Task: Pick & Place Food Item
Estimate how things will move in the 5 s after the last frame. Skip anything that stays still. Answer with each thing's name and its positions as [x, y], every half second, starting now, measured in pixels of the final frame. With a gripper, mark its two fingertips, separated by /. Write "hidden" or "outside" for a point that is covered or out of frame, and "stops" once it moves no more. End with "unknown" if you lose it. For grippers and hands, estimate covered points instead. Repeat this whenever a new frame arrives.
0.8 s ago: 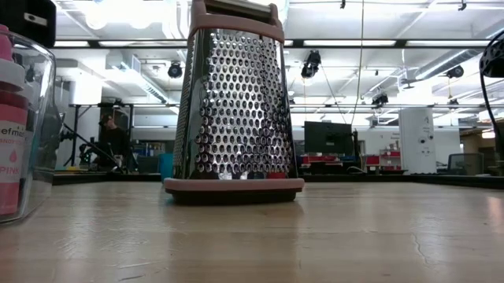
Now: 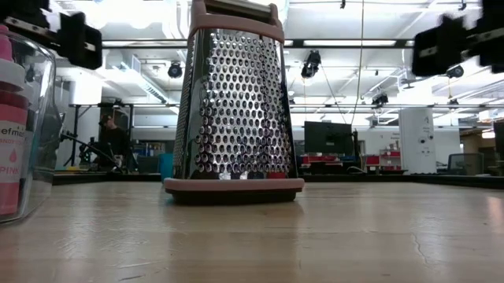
robot's left gripper: [78, 15]/outside [112, 57]/[68, 36] [125, 51]/[89, 28] [131, 59]/[99, 38] [138, 70]/[114, 50] [140, 84]/[121, 66] [127, 81]/[97, 62] [111, 48]/[73, 25] [107, 40]/[66, 15] [103, 43]/[58, 17] [104, 44]/[59, 18]
robot's right gripper: outside/[452, 15] [443, 26]/[405, 43] [443, 32]/[405, 49] [423, 42]/[392, 57] [394, 60]/[376, 71] [394, 61]/[375, 72] [394, 68]/[376, 78] [399, 64]/[380, 75] [407, 62]/[385, 72] [415, 43]/[393, 55] [419, 63]/[396, 75]

